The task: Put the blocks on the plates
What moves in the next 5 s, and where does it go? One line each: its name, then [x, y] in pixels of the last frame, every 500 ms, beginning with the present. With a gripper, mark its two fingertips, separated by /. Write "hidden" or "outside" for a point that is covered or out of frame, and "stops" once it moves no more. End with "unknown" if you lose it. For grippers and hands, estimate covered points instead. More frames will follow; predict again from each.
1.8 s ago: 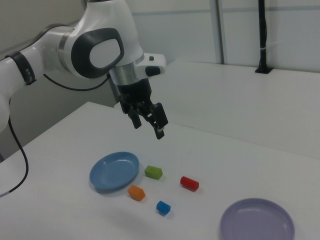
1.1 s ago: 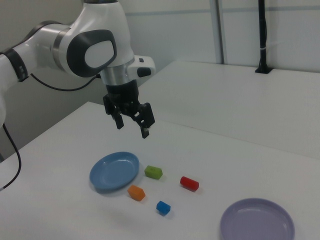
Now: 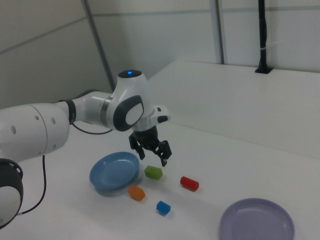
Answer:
green block: [154, 173] [154, 173] [154, 173] [154, 170] [155, 168] [133, 164] [125, 166] [122, 169] [122, 169] hidden hidden
gripper: [164, 165]/[144, 159] [163, 174]/[143, 169] [163, 176]/[145, 170] [160, 177]/[145, 172] [161, 174]/[149, 169] [140, 168]/[128, 164] [126, 167]/[114, 165] [130, 165]/[114, 161] [150, 167]/[131, 162] [146, 188]/[127, 183] [146, 197]/[126, 191]

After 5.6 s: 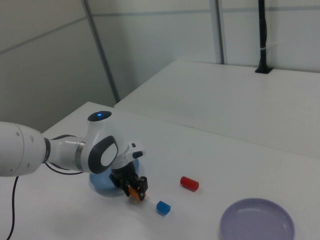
orange block: [137, 193] [136, 179] [130, 177] [124, 178] [117, 179] stops
red cylinder block: [190, 184] [190, 184] [190, 184] [190, 184] [190, 184] [190, 184] [194, 184] [207, 185] [219, 186] [229, 194] [237, 208]
gripper: [142, 198]/[130, 195] [144, 188]/[133, 185] [116, 172]/[105, 171] [119, 177]/[105, 175] [134, 169]/[116, 166] [188, 181]/[167, 174] [197, 190]/[177, 182] [197, 185]/[182, 179] [217, 184]/[202, 177] [255, 209]/[237, 200] [261, 219]/[238, 206]

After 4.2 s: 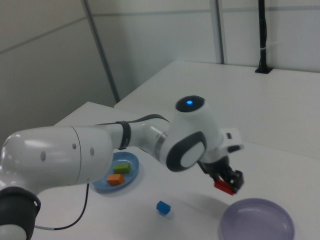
red cylinder block: [225, 187] [233, 200] [241, 213] [244, 219] [244, 219] [244, 219] [244, 219] hidden hidden [255, 211] [255, 211]
blue cube: [163, 208] [163, 208] [163, 208] [163, 208] [166, 206] [169, 203] [173, 200] [219, 215] [248, 225] [253, 227] [253, 227]
gripper: [236, 191]/[220, 184] [258, 219]/[239, 209] [259, 218]/[233, 204] [198, 203]/[175, 192] [170, 210]/[150, 199] [170, 214]/[157, 207] [179, 206]/[170, 202] [233, 218]/[222, 212] [257, 230]/[246, 224] [260, 224]/[235, 213] [203, 182]/[184, 171]

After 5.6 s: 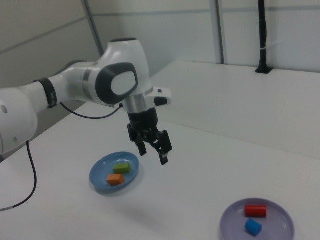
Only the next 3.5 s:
gripper: [164, 162]/[144, 154] [156, 145]/[136, 137] [154, 141]/[134, 133] [152, 136]/[133, 127] [149, 137]/[126, 129] [148, 137]/[125, 130] [148, 137]/[125, 130] [145, 138]/[122, 130]

